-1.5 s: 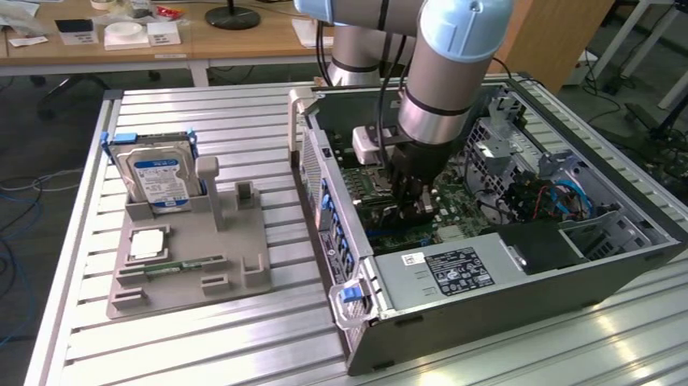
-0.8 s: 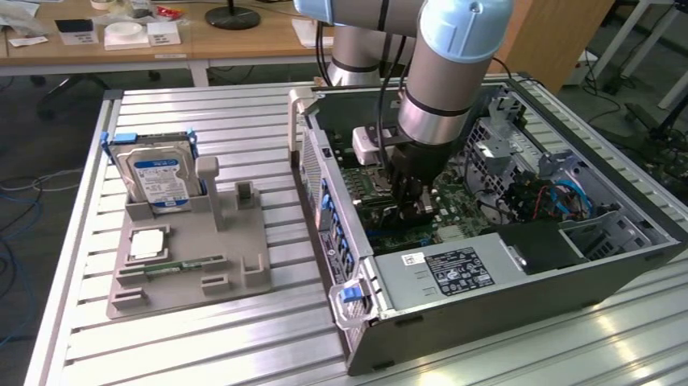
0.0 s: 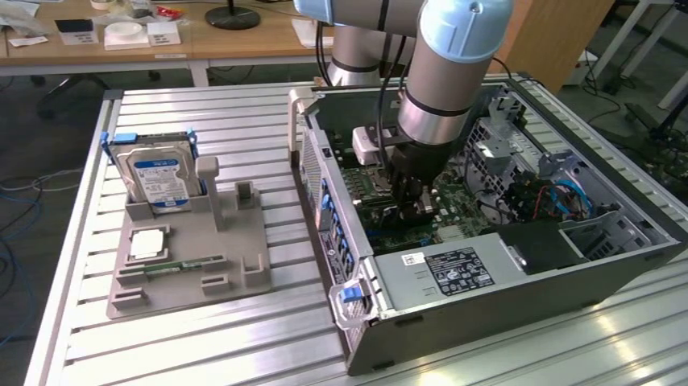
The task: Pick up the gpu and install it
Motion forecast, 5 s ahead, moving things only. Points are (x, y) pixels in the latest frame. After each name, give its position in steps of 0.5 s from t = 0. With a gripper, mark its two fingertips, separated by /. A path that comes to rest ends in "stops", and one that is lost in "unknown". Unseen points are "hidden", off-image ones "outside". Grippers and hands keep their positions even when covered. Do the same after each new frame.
robot gripper: (409, 220)/(406, 214) (410, 220)/(406, 211) (411, 220)/(405, 207) (413, 220)/(405, 203) (414, 220)/(404, 199) (414, 219)/(405, 199) (414, 219)/(405, 198) (414, 218)/(405, 198) (413, 217)/(406, 199) (412, 215)/(407, 202) (412, 214)/(408, 204)

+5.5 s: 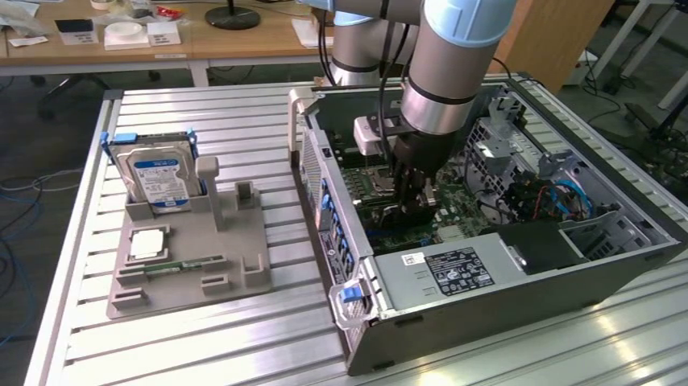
robot gripper: (411, 212)/(409, 207) (411, 212)/(409, 207) (411, 212)/(409, 207) (411, 212)/(409, 207) (410, 213)/(408, 207) (409, 214)/(407, 208) (409, 215)/(406, 210) (413, 228)/(397, 195) stops

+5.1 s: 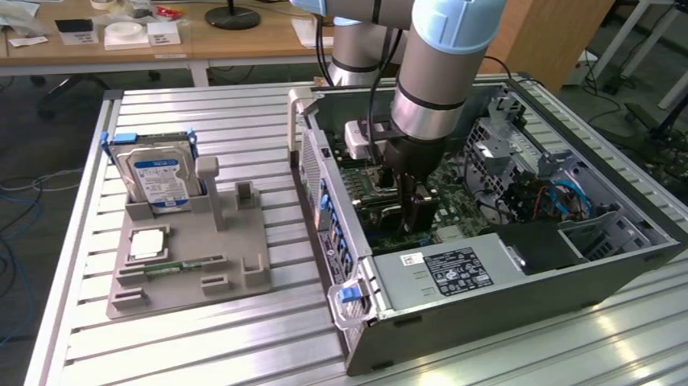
robot gripper: (414, 231)/(394, 191) (416, 225)/(396, 184) (418, 220)/(398, 178) (420, 215)/(399, 171) (422, 210)/(401, 164) (425, 206)/(403, 160) (427, 202)/(405, 157) stops

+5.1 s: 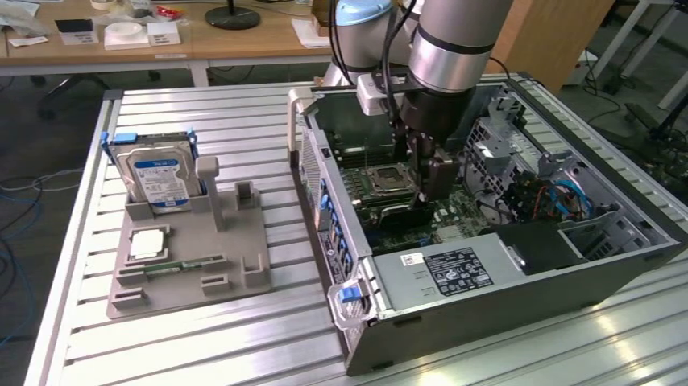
robot gripper: (432, 199)/(410, 155) (428, 196)/(410, 162) (423, 192)/(410, 169) (418, 188)/(411, 176) (415, 185)/(411, 179) stops

